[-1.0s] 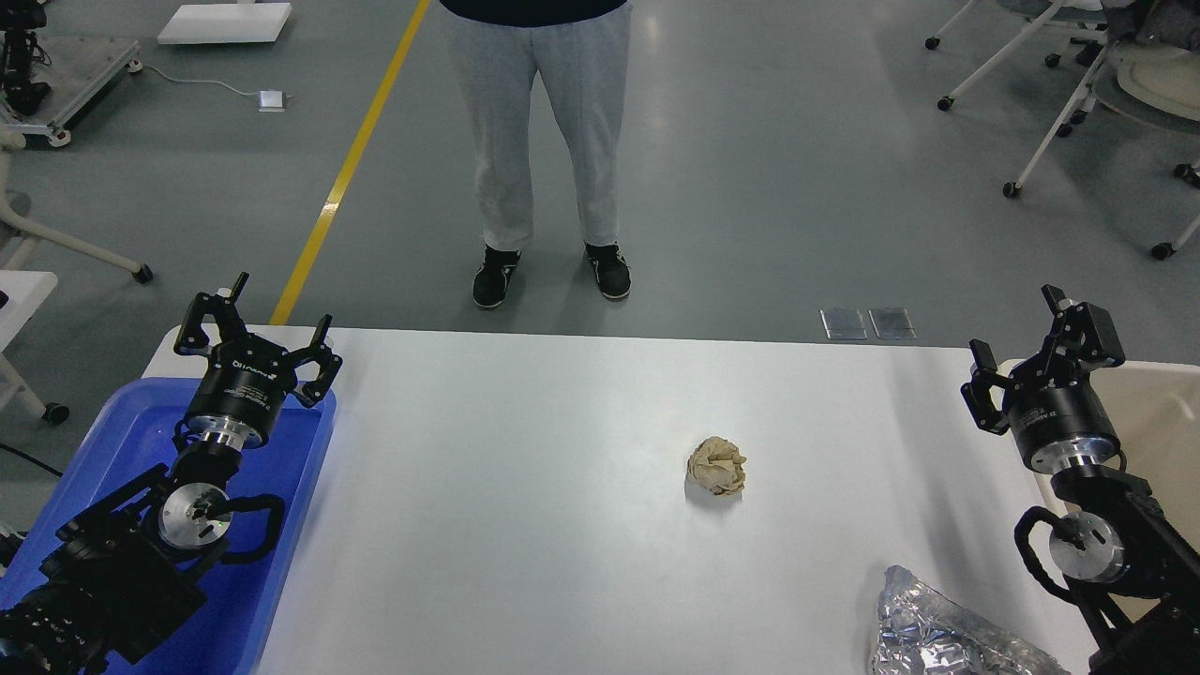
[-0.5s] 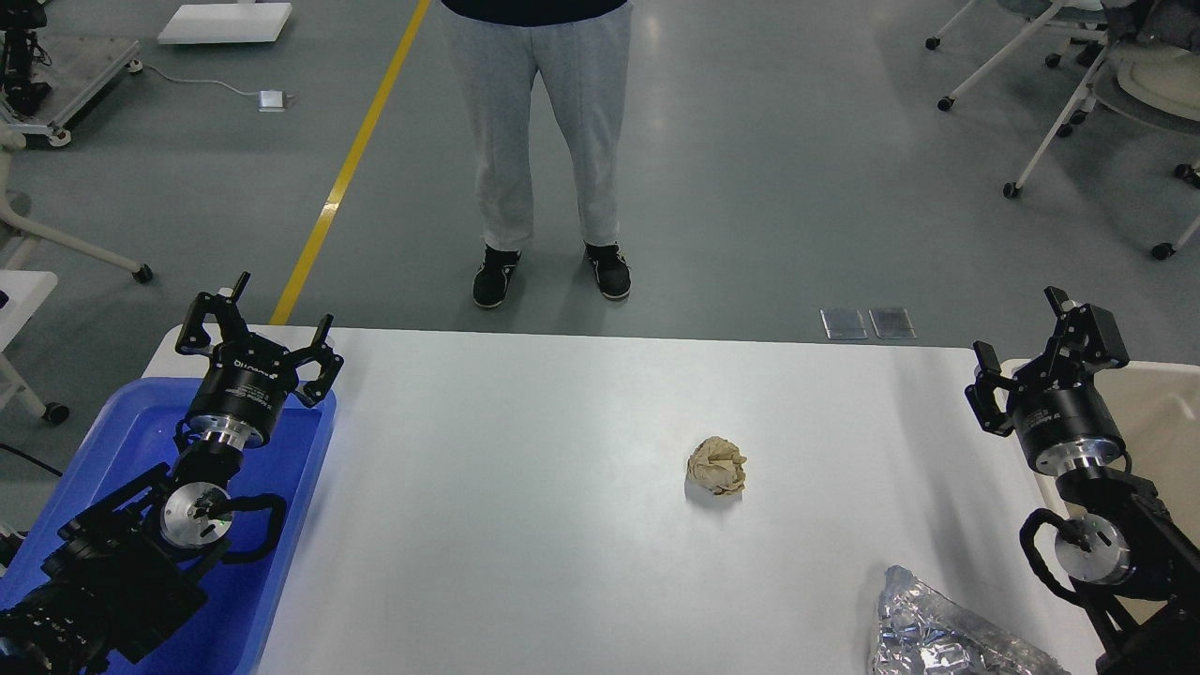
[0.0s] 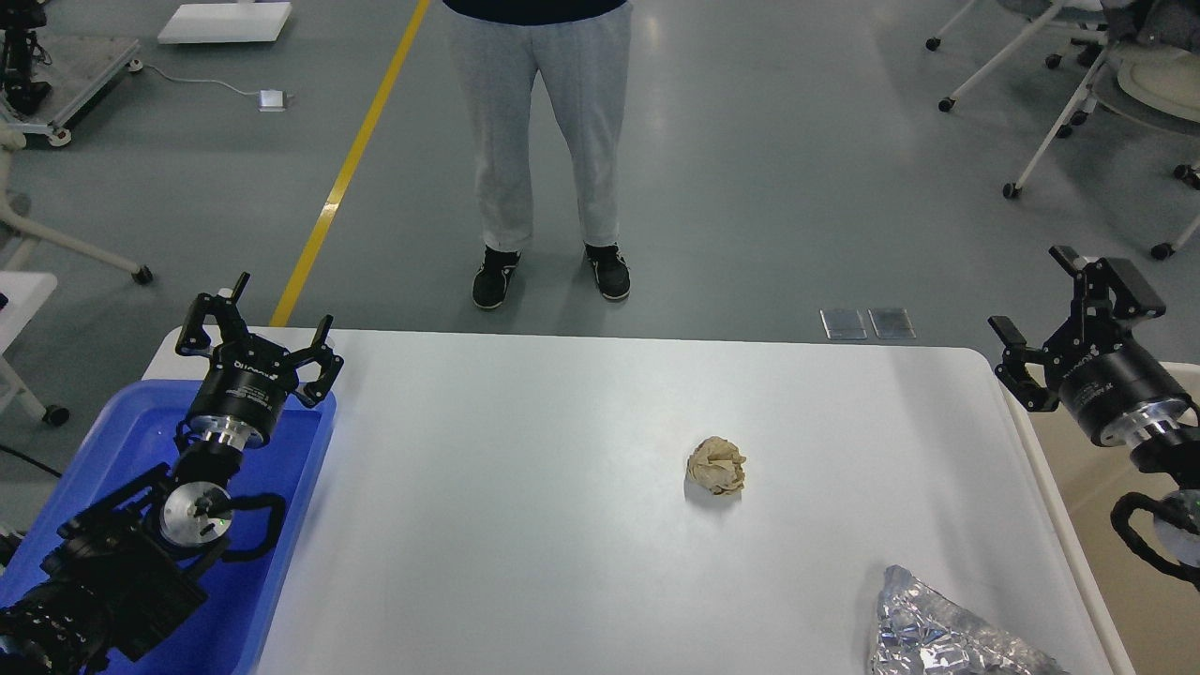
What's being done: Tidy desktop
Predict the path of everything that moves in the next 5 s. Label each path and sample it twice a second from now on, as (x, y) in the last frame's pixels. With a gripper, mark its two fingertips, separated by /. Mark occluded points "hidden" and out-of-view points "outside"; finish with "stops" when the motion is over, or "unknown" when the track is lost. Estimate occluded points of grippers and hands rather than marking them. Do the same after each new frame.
crumpled silver foil bag: (956, 639) (956, 639) (956, 639) (956, 639) (956, 639) (955, 637) (950, 627) (946, 617) (955, 596) (974, 560) (1013, 454)
robot's right gripper: (1064, 239)/(1008, 303) (1018, 265)/(1004, 334) (987, 370)/(1018, 418) (968, 513)/(1028, 516) (980, 598)/(1040, 568) (981, 647)/(1037, 608) (969, 645)/(1005, 617) (981, 626)/(981, 626) (976, 617)/(976, 617) (996, 562)/(996, 562) (1042, 440)/(1042, 440)

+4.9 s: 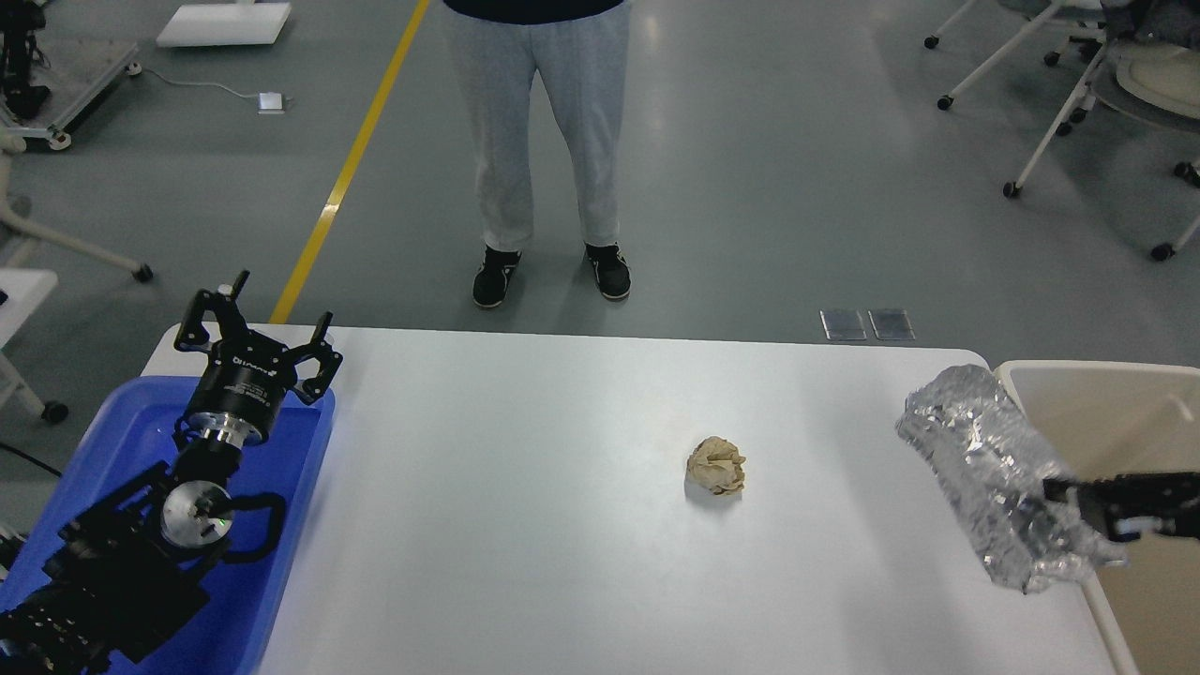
crumpled silver foil bag: (1003, 480) (1048, 363) (1111, 325) (1172, 326) (1177, 423) (1167, 473) (1161, 495) (1132, 504) hidden hidden hidden
robot's right gripper: (1029, 469)/(1029, 469) (1072, 366)/(1072, 366) (1140, 345)/(1140, 345) (1198, 369)/(1198, 369) outside (1197, 500)/(1197, 500) (1195, 529)/(1195, 529) outside outside outside outside/(1155, 420)

